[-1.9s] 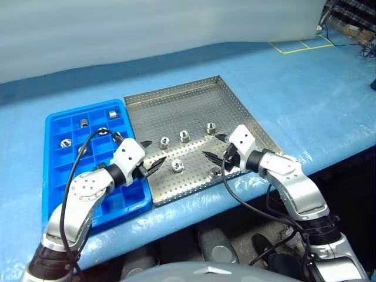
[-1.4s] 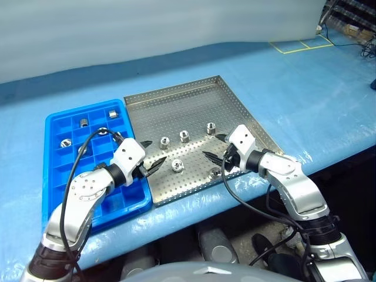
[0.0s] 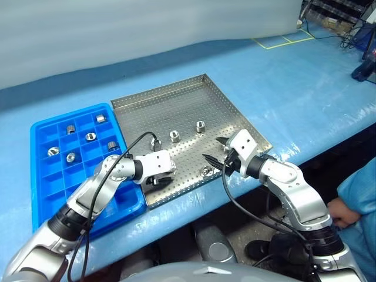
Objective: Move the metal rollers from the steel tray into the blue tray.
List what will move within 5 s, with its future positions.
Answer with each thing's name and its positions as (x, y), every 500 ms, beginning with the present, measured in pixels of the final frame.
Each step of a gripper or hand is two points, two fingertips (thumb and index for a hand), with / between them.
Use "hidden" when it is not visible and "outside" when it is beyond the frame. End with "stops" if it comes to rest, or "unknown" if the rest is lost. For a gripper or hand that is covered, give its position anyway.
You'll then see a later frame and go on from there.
shiny metal roller: (170, 166) (170, 161) (171, 154) (171, 147) (120, 144) (86, 151) hidden hidden hidden hidden (56, 185)
shiny metal roller: (155, 144) hidden hidden hidden (167, 143) (179, 142) (181, 142) (181, 142) (172, 143) (163, 144) (157, 143)
shiny metal roller: (175, 136) (175, 136) (176, 136) (176, 136) (187, 137) (199, 138) (202, 138) (201, 138) (192, 138) (183, 137) (177, 137)
shiny metal roller: (207, 172) (207, 172) (208, 172) (208, 172) hidden hidden hidden (230, 178) (222, 176) (214, 174) (209, 172)
shiny metal roller: (200, 126) (201, 126) (201, 127) (201, 127) (213, 129) (227, 132) (229, 133) (229, 133) (219, 131) (209, 129) (203, 127)
shiny metal roller: (228, 147) (228, 147) (229, 147) (230, 146) (241, 151) (253, 156) (255, 157) (257, 157) hidden hidden hidden
left gripper: (170, 159)/(174, 179) (171, 154)/(175, 171) (171, 148)/(178, 162) (171, 143)/(180, 153) (119, 137)/(130, 146) (89, 141)/(102, 147) (121, 120)/(138, 128) (141, 109)/(161, 119) (146, 120)/(163, 130) (151, 130)/(166, 140) (155, 137)/(167, 144)
right gripper: (216, 139)/(202, 155) (210, 142)/(198, 159) (204, 147)/(193, 164) (197, 152)/(187, 170) (181, 157)/(173, 178) (170, 159)/(165, 180) (179, 150)/(172, 171) (185, 145)/(176, 166) (188, 145)/(178, 165) (191, 146)/(180, 164) (193, 145)/(181, 163)
human hand: (334, 223)/(328, 216) (335, 220)/(330, 215) (337, 215)/(332, 214) (340, 211)/(335, 213) (348, 223)/(345, 225) (361, 238)/(358, 241) (364, 241)/(361, 243) (364, 239)/(360, 242) (352, 225)/(348, 228) (340, 211)/(336, 213) (333, 203)/(330, 205)

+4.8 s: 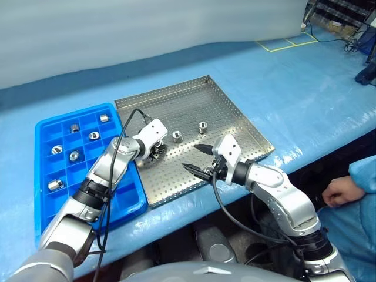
shiny metal roller: (56, 185) (56, 185) hidden (91, 158) (95, 156) hidden hidden (55, 184) (55, 184) hidden hidden
shiny metal roller: (157, 145) (150, 142) (117, 153) (88, 185) (88, 189) (94, 190) (81, 203) (67, 217) (62, 222) hidden (85, 199)
shiny metal roller: (177, 137) (178, 137) (184, 137) (209, 139) (212, 140) (209, 139) (195, 137) (181, 136) (159, 132) (120, 128) (105, 153)
shiny metal roller: (209, 172) (209, 172) hidden hidden hidden (235, 180) (224, 176) (213, 172) (209, 172) (210, 173) hidden
shiny metal roller: (203, 127) (203, 127) (211, 129) (236, 135) (240, 136) (237, 136) (222, 132) (208, 128) (204, 126) (210, 127) (229, 132)
shiny metal roller: hidden hidden (238, 150) (263, 161) (266, 163) hidden hidden hidden hidden (237, 148) (256, 156)
left gripper: (154, 137)/(167, 146) (150, 136)/(160, 143) (119, 145)/(131, 152) (85, 176)/(100, 181) (97, 168)/(112, 173) (156, 111)/(172, 123) (163, 118)/(176, 128) (169, 126)/(180, 134) (155, 126)/(165, 134) (117, 125)/(128, 134) (99, 151)/(112, 157)
right gripper: (193, 146)/(182, 164) (189, 146)/(178, 164) (176, 154)/(169, 175) (168, 161)/(162, 183) (172, 159)/(166, 181) (190, 148)/(181, 168) (195, 149)/(184, 167) (201, 149)/(188, 167) (199, 150)/(187, 167) (191, 151)/(181, 168) (184, 153)/(175, 171)
human hand: (333, 203)/(329, 205) (334, 204)/(331, 206) (342, 216)/(338, 219) (363, 254)/(359, 256) (365, 259)/(361, 260) (364, 255)/(360, 257) (351, 235)/(347, 237) (337, 214)/(334, 216) (333, 207)/(330, 209) (337, 211)/(333, 214) (342, 225)/(339, 229)

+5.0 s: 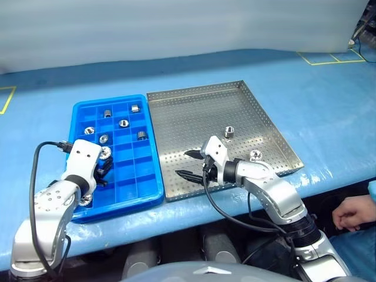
shiny metal roller: hidden hidden hidden (78, 166) (58, 182) (59, 180) (59, 181) (57, 182) (56, 182) (62, 177) (68, 172)
shiny metal roller: (85, 199) (89, 196) (92, 194) hidden (64, 219) (66, 218) (65, 218) (64, 219) (62, 221) hidden hidden
shiny metal roller: (105, 153) hidden hidden hidden (83, 187) (85, 186) (85, 186) (83, 187) (81, 189) hidden hidden
shiny metal roller: hidden hidden (233, 180) (225, 175) (210, 172) (212, 171) (210, 168) (191, 160) (157, 152) (160, 152) (164, 152)
shiny metal roller: (229, 132) (233, 133) (235, 134) (223, 130) (204, 127) hidden hidden hidden hidden hidden (216, 127)
shiny metal roller: (256, 156) (259, 158) (261, 159) hidden (231, 146) hidden hidden hidden hidden hidden (243, 150)
left gripper: (99, 151)/(112, 157) (103, 149)/(122, 157) (111, 141)/(140, 150) (164, 137)/(184, 157) (176, 139)/(197, 157) (174, 143)/(195, 160) (172, 143)/(193, 161) (169, 143)/(189, 159) (159, 142)/(177, 157) (135, 142)/(157, 155) (112, 143)/(136, 152)
right gripper: (184, 153)/(175, 171) (186, 152)/(177, 170) (190, 150)/(180, 168) (226, 147)/(214, 161) (223, 135)/(212, 148) (213, 145)/(203, 160) (209, 152)/(201, 171) (206, 144)/(198, 165) (201, 136)/(191, 153) (186, 140)/(175, 154) (171, 144)/(159, 156)
human hand: (342, 225)/(339, 229) (329, 216)/(326, 216) (312, 198)/(308, 193) (296, 135)/(287, 130) (200, 109)/(197, 107) (201, 158)/(185, 153) (206, 164)/(187, 159) (188, 159)/(177, 151) (178, 150)/(163, 144) (244, 147)/(230, 141) (311, 145)/(297, 138)

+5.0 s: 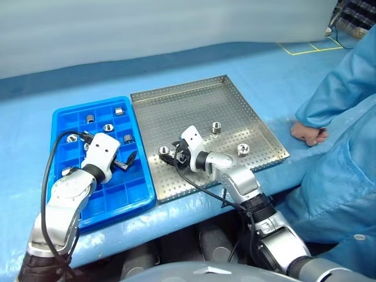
shiny metal roller: (68, 172) (71, 170) (76, 166) (92, 156) (97, 154) (96, 154) (81, 163) stops
shiny metal roller: hidden hidden (80, 203) (92, 191) (96, 188) (96, 188) hidden hidden hidden hidden (80, 199)
shiny metal roller: (164, 152) (162, 144) (149, 136) (131, 140) (134, 147) (137, 150) hidden hidden hidden hidden (123, 155)
shiny metal roller: (216, 127) (219, 128) (224, 129) (237, 134) (241, 136) (240, 136) (226, 130) (226, 130) (225, 129) (214, 130) (157, 148)
shiny metal roller: (243, 150) (246, 151) (250, 153) (263, 160) (266, 162) (266, 162) hidden hidden hidden hidden (251, 156)
left gripper: (112, 143)/(136, 152) (104, 149)/(131, 158) (90, 156)/(119, 163) (77, 162)/(109, 166) (84, 158)/(115, 163) (94, 147)/(125, 153) (144, 130)/(167, 145) (144, 132)/(167, 147) (143, 132)/(166, 146) (135, 135)/(159, 148) (100, 146)/(127, 157)
right gripper: (171, 144)/(159, 156) (164, 138)/(154, 149) (150, 129)/(141, 141) (132, 134)/(124, 146) (137, 131)/(128, 144) (146, 117)/(132, 134) (226, 110)/(210, 115) (228, 115)/(214, 120) (230, 121)/(217, 127) (217, 123)/(206, 130) (156, 141)/(145, 152)
human hand: (311, 145)/(297, 138) (315, 146)/(301, 140) (321, 150)/(307, 144) (337, 164)/(322, 156) (342, 169)/(327, 160) (341, 169)/(327, 160) (327, 156)/(312, 149) (302, 131)/(293, 126) (229, 112)/(220, 114) (236, 112)/(229, 111) (307, 134)/(295, 130)

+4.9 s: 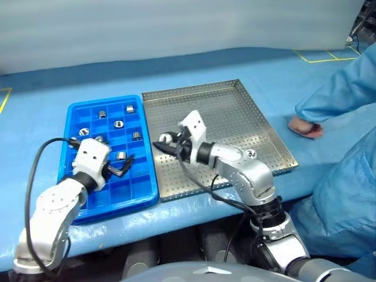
shiny metal roller: (78, 164) (85, 160) hidden hidden hidden (78, 164) (77, 165) (73, 167) hidden (92, 155) (91, 155)
shiny metal roller: (79, 200) (84, 195) (85, 194) (87, 193) hidden hidden hidden hidden (80, 199) hidden hidden
shiny metal roller: hidden (106, 170) (105, 170) (107, 169) (103, 171) (99, 173) (99, 174) hidden (102, 173) (112, 166) (112, 166)
shiny metal roller: (122, 156) (126, 153) (127, 153) (133, 151) (162, 144) (194, 149) (197, 152) (195, 153) hidden (210, 154) hidden
shiny metal roller: (165, 139) (132, 175) (125, 182) (128, 189) (125, 191) (122, 193) (122, 194) (118, 195) (123, 192) (132, 187) (130, 188)
shiny metal roller: (250, 155) (255, 158) (255, 159) (257, 160) hidden hidden hidden (228, 142) (146, 145) (134, 145) (133, 146)
left gripper: (107, 144)/(133, 156) (81, 153)/(109, 160) (87, 154)/(116, 160) (97, 150)/(125, 158) (130, 143)/(154, 155) (151, 139)/(174, 155) (151, 140)/(173, 155) (134, 136)/(157, 150) (86, 153)/(114, 160) (87, 164)/(116, 170) (102, 156)/(130, 163)
right gripper: (163, 133)/(153, 143) (130, 169)/(121, 182) (125, 172)/(115, 188) (143, 161)/(132, 181) (200, 147)/(186, 161) (240, 140)/(225, 150) (246, 144)/(232, 151) (230, 134)/(220, 143) (143, 139)/(134, 151) (133, 138)/(125, 149) (150, 125)/(137, 137)
human hand: (305, 133)/(293, 129) (294, 135)/(282, 132) (204, 134)/(195, 131) (135, 146)/(129, 145) (163, 139)/(157, 138) (205, 139)/(196, 137) (264, 134)/(254, 130) (296, 129)/(284, 123) (307, 135)/(294, 129) (321, 144)/(308, 137) (187, 117)/(179, 112)

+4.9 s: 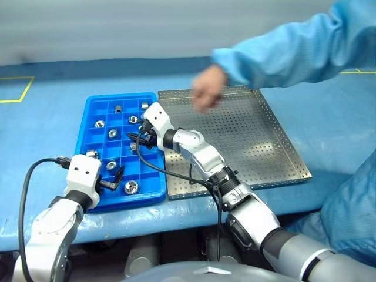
shiny metal roller: (92, 155) (85, 159) (76, 164) (77, 163) hidden (89, 156) (89, 156) hidden hidden (79, 162) (71, 167)
shiny metal roller: hidden hidden hidden hidden (81, 197) hidden hidden hidden hidden (78, 198) (72, 204)
shiny metal roller: (112, 166) hidden hidden hidden (104, 170) (109, 167) (108, 167) hidden hidden (100, 172) hidden
shiny metal roller: hidden (199, 154) (199, 153) (188, 148) (145, 137) (137, 143) (136, 141) (135, 145) (134, 149) hidden (113, 157)
shiny metal roller: (131, 187) (125, 189) (120, 193) (120, 193) (124, 190) (128, 188) (128, 188) (130, 187) (132, 187) (124, 191) (117, 196)
shiny metal roller: (135, 147) (125, 140) (130, 121) (234, 145) (241, 152) (246, 153) (249, 152) (251, 153) (254, 155) hidden (240, 150)
left gripper: (95, 160)/(124, 166) (129, 140)/(155, 151) (136, 135)/(160, 149) (122, 140)/(147, 152) (90, 153)/(118, 160) (94, 157)/(122, 164) (96, 154)/(125, 162) (106, 149)/(134, 158) (115, 145)/(143, 155) (144, 135)/(168, 148) (155, 131)/(177, 146)
right gripper: (139, 122)/(126, 134) (192, 139)/(178, 150) (200, 143)/(188, 152) (189, 141)/(179, 149) (145, 131)/(135, 143) (136, 137)/(127, 148) (138, 133)/(129, 145) (149, 126)/(138, 140) (159, 119)/(146, 136) (215, 123)/(200, 134) (239, 136)/(225, 146)
human hand: (202, 110)/(195, 106) (128, 141)/(114, 139) (131, 118)/(125, 115) (245, 128)/(235, 127) (321, 168)/(307, 159) (332, 176)/(321, 166) (355, 179)/(354, 172) outside outside (354, 160)/(348, 160) (332, 154)/(323, 151)

